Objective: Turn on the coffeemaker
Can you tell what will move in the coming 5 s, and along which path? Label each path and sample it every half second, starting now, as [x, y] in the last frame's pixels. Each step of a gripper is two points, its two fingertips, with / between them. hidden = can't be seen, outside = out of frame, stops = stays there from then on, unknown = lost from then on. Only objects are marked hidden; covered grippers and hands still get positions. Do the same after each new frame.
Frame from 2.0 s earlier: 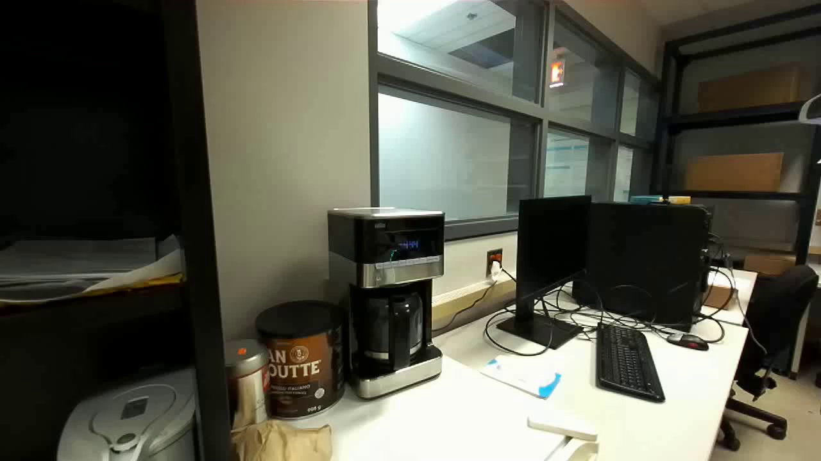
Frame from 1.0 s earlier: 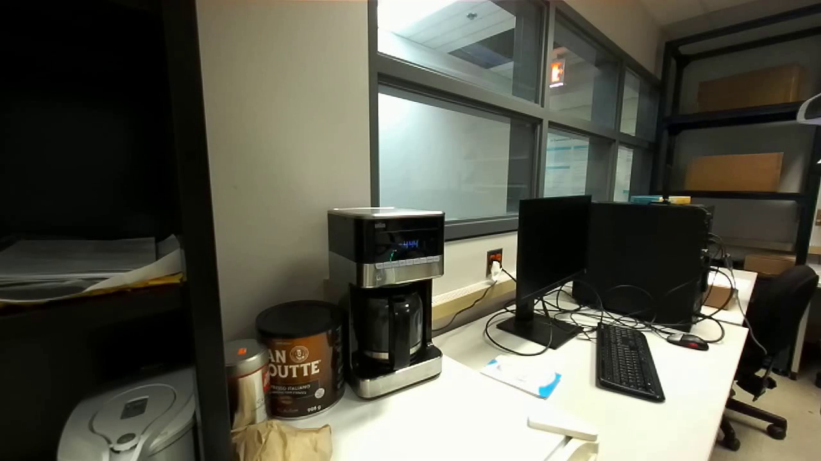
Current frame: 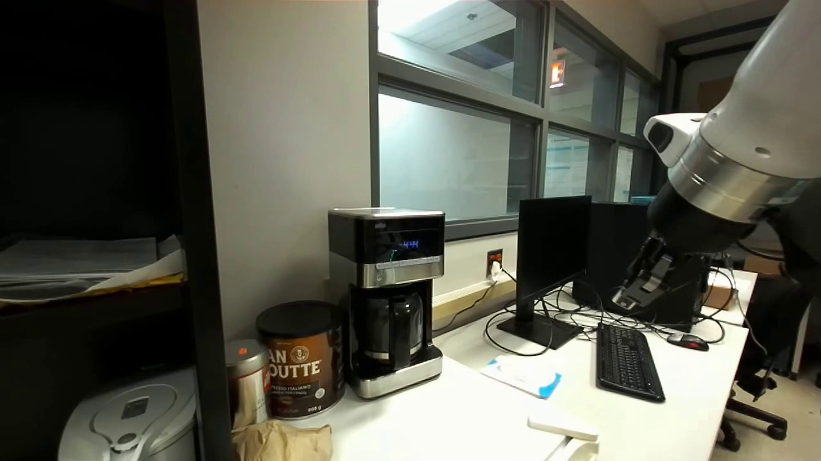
gripper: [635, 276]/[620, 304] [561, 239]/[559, 242] [511, 261]/[511, 261] [456, 281]/[456, 281] [429, 281]/[428, 282] [431, 282]/[430, 282] [428, 278]/[428, 279] [417, 283]/[416, 284] [407, 278]/[406, 278] [407, 272]/[406, 273] [404, 271]/[404, 271]

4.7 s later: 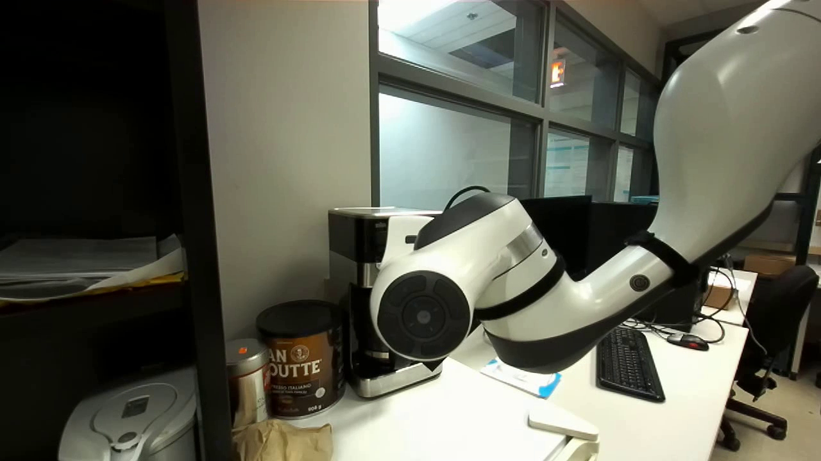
gripper: [406, 271]/[406, 272] [402, 272]/[402, 272] [397, 274]/[397, 274] [397, 271]/[396, 272] [399, 273]/[398, 274] [394, 275]/[394, 275] [394, 273]/[394, 273] [392, 274]/[392, 274] [388, 276]/[388, 276] stops

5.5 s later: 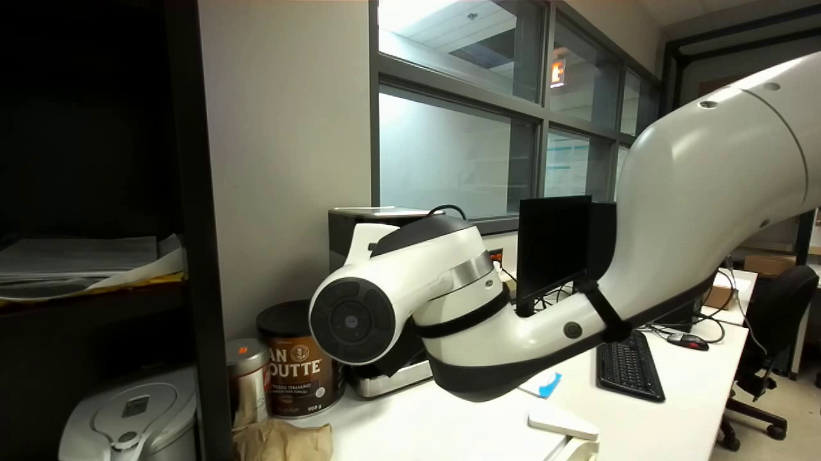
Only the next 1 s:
gripper: [385, 277]/[384, 278] [377, 282]/[376, 283] [375, 294]/[374, 295]

